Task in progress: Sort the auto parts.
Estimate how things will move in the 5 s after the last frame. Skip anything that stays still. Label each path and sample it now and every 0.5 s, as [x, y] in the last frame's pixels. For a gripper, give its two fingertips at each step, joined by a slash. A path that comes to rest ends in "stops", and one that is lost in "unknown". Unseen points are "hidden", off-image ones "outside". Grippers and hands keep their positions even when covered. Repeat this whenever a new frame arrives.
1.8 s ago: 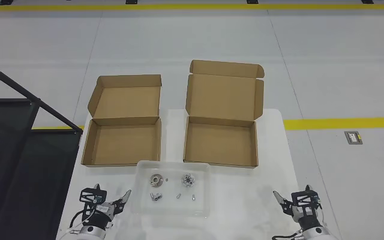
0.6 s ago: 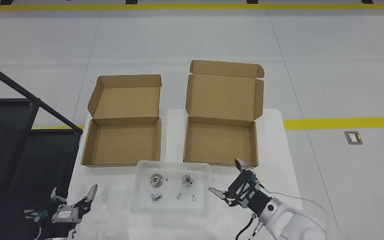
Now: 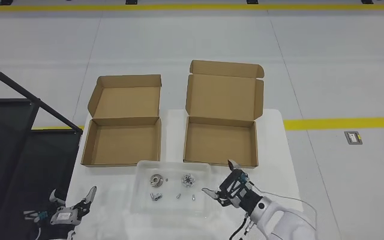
silver perforated round part: [188, 180] [188, 180] [188, 180] [188, 180] [184, 172] [183, 143] [195, 126] [200, 128] [205, 132] hidden hidden
robot's right gripper: [201, 193]/[230, 161] [163, 212]/[182, 175] [173, 202]/[191, 171] [177, 197]/[194, 168] [178, 186]/[185, 174] [178, 150]/[189, 136] [192, 126]/[202, 116] [189, 134]/[199, 125] [201, 135]/[211, 129] [199, 136]/[211, 127] [187, 136]/[210, 120]

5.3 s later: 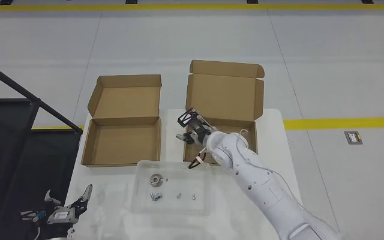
robot's right gripper: [176, 138]/[199, 118] [168, 175]/[184, 140] [164, 182]/[178, 145] [173, 204]/[173, 167] [176, 208]/[174, 172] [180, 206]/[177, 185] [179, 204]/[177, 188] [178, 200]/[177, 190] [178, 193]/[178, 192] [164, 172]/[164, 172] [195, 152]/[195, 152]

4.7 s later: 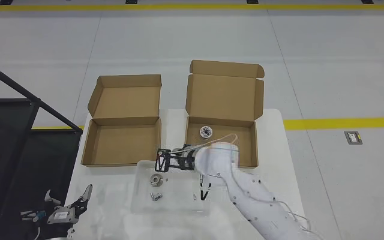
robot's right gripper: [176, 156]/[176, 156] [200, 151]/[200, 151] [214, 147]/[214, 146] [217, 144]/[217, 144] [215, 145]/[215, 144] [212, 146]/[218, 139] [207, 147]/[214, 137] [187, 188]/[189, 173] [184, 206]/[189, 175] [177, 204]/[188, 167] [168, 206]/[193, 176]

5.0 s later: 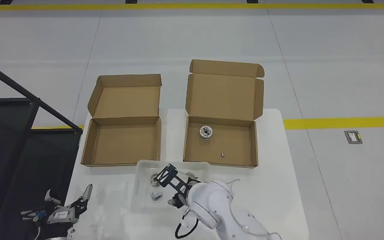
robot's right gripper: [168, 206]/[193, 176] [169, 204]/[198, 183] [181, 197]/[195, 191] [186, 198]/[200, 194] [188, 199]/[200, 196] [193, 198]/[196, 197] [189, 186]/[189, 186] [212, 147]/[212, 147] [220, 140]/[220, 140] [219, 144]/[219, 144] [216, 143]/[223, 142]

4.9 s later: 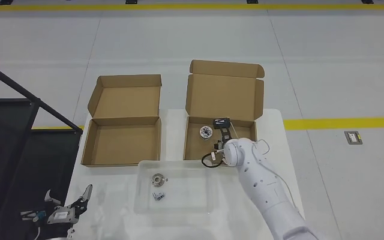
robot's left gripper: [50, 191]/[93, 186] [50, 191]/[93, 186] [50, 191]/[93, 186] [50, 191]/[93, 186] [60, 178]/[102, 181] [106, 166]/[135, 198] [113, 163]/[139, 199] [122, 164]/[145, 202] [152, 167]/[155, 208] [161, 168]/[155, 208] [164, 171]/[157, 210]
robot's right gripper: [216, 143]/[223, 143] [215, 141]/[222, 140] [199, 156]/[214, 148] [186, 174]/[213, 150] [175, 194]/[198, 156] [182, 225]/[195, 172] [186, 233]/[197, 179] [186, 233]/[197, 179] [186, 231]/[199, 177] [206, 221]/[227, 173] [206, 221]/[227, 173]

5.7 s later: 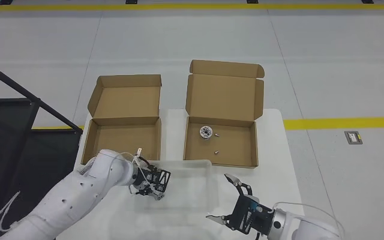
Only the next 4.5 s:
steel flanged hub: [158, 180] [158, 180] [158, 180] [158, 180] [158, 180] [157, 177] [145, 167] [130, 159] [119, 150] [116, 145]
robot's left gripper: [165, 168]/[154, 199] [163, 172]/[153, 197] [162, 175]/[157, 189] [162, 173]/[157, 187] [162, 179]/[160, 184] [166, 176]/[164, 182] [154, 165]/[152, 172] [128, 151]/[127, 157] [118, 148]/[119, 154] [120, 140]/[121, 146]

